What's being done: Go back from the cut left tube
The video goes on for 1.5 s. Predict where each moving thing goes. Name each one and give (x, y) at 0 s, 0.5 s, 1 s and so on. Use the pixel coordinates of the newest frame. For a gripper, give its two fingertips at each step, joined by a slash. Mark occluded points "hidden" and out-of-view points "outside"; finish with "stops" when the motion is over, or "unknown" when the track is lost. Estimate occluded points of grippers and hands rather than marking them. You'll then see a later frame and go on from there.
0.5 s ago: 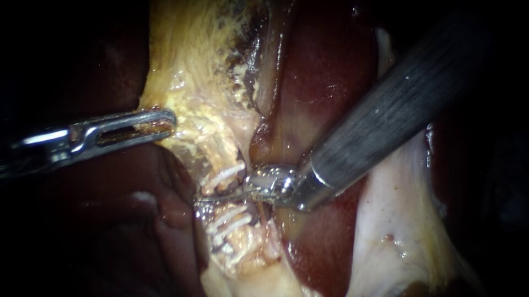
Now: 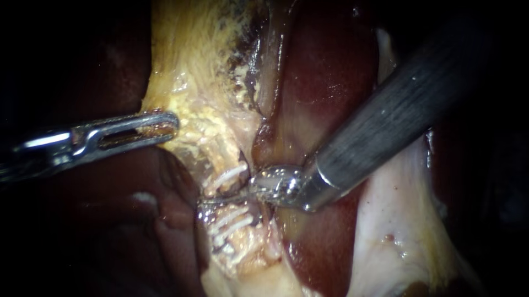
left gripper: (178, 120)/(175, 132) (177, 119)/(174, 131) (183, 113)/(181, 126) (188, 107)/(187, 120)
right gripper: (199, 201)/(198, 205) (211, 196)/(217, 224) (260, 169)/(269, 205) (310, 142)/(321, 186)

